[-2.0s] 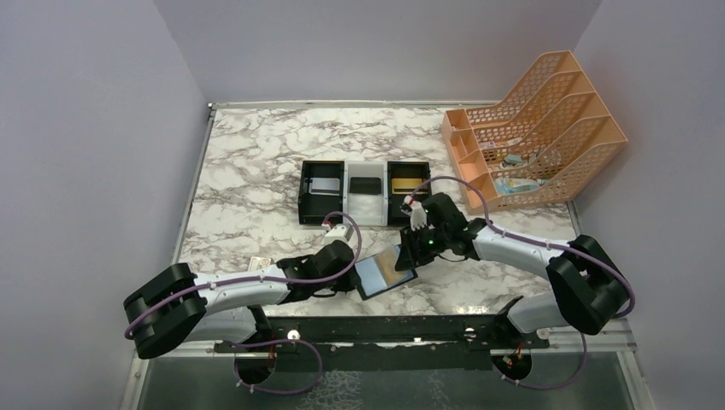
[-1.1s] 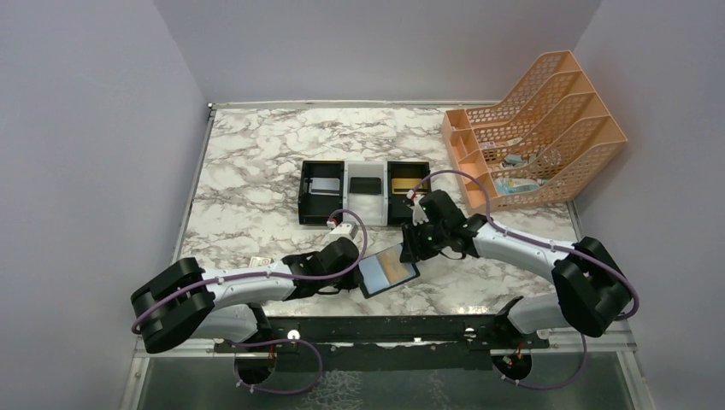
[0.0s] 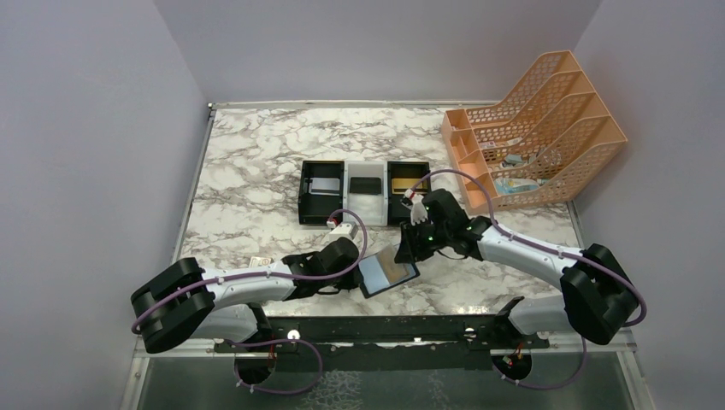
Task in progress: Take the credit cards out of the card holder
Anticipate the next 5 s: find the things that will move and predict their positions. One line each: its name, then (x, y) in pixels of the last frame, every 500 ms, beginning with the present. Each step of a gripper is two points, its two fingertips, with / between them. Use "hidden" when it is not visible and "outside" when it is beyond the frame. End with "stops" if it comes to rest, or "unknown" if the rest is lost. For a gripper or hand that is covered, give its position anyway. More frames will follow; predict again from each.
robot's left gripper: (361, 278)/(363, 279) (360, 279)/(362, 279) (348, 268)/(355, 267) (360, 277)/(368, 277) (361, 281)/(369, 281) (361, 280)/(366, 280) (361, 280)/(364, 280) (359, 279)/(362, 279) (365, 272)/(373, 273) (376, 278)/(377, 278) (374, 278)/(374, 278)
robot's right gripper: (396, 260)/(399, 259) (382, 270)/(386, 268) (369, 266)/(373, 263) (376, 262)/(381, 260) (379, 269)/(385, 267) (383, 272)/(384, 272) (389, 270)/(389, 270) (394, 266)/(394, 266) (395, 271)/(395, 271) stops

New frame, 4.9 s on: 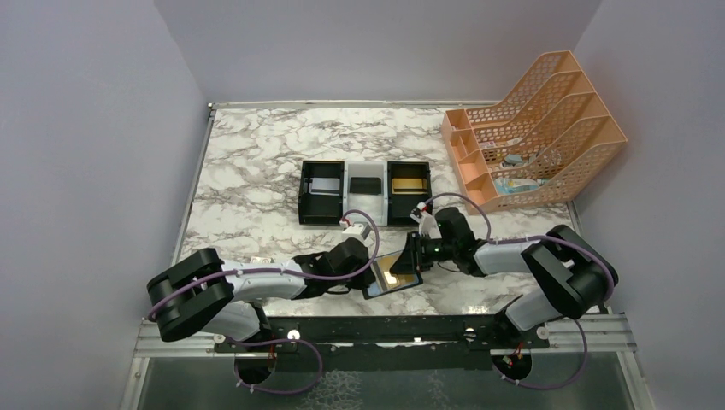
gold card with black stripe: (395, 271) (395, 269) (395, 254) (405, 217) (425, 180) (411, 177) (404, 184) (403, 186) hidden hidden hidden
robot's left gripper: (374, 278)/(374, 278) (374, 278)/(374, 278) (371, 277)/(371, 278) (379, 230)/(394, 232) (343, 222)/(370, 223) (331, 224)/(359, 226) (330, 226)/(359, 230) stops
robot's right gripper: (391, 271)/(393, 271) (388, 275)/(389, 275) (395, 256)/(395, 256) (407, 219)/(407, 219) (428, 182)/(428, 182) (418, 178)/(418, 178) (412, 182)/(412, 182) (412, 178)/(412, 178) (408, 183)/(408, 183) (406, 178)/(406, 177) (407, 187)/(409, 173)

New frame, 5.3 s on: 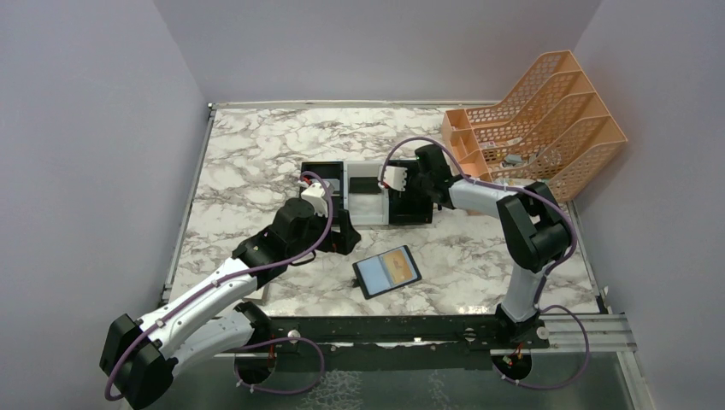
robot's left gripper: (333, 229)/(360, 236) (337, 231)/(364, 236) (354, 237)/(377, 240) (381, 262)/(399, 264) (393, 263)/(405, 263) (389, 269)/(401, 268) (387, 271)/(396, 270) (388, 271)/(392, 270) (391, 270)/(395, 269) (393, 270)/(393, 270) (386, 272)/(386, 272)
robot's right gripper: (408, 189)/(410, 174) (408, 185)/(412, 166) (413, 191)/(423, 182) (409, 231)/(413, 230) (408, 252)/(410, 252) (408, 263)/(410, 263) stops

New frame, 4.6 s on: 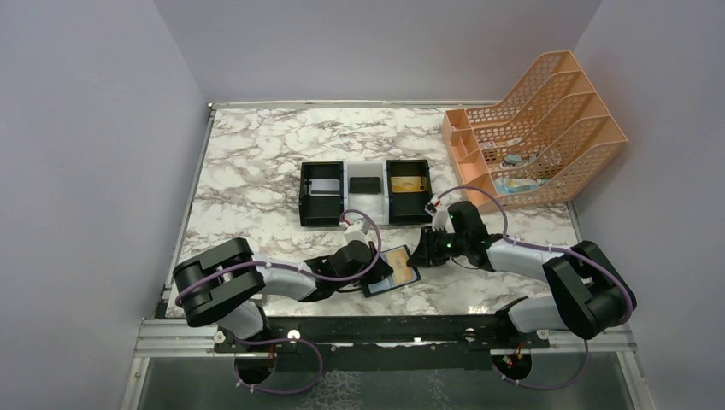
robot's right gripper: (408, 263)/(410, 263) (408, 263)/(410, 262) (401, 254)/(405, 253) (396, 260)/(399, 259) (397, 259)/(397, 259) (398, 260)/(398, 260) (403, 257)/(405, 257) (396, 254)/(402, 253) (394, 265)/(399, 264) stops

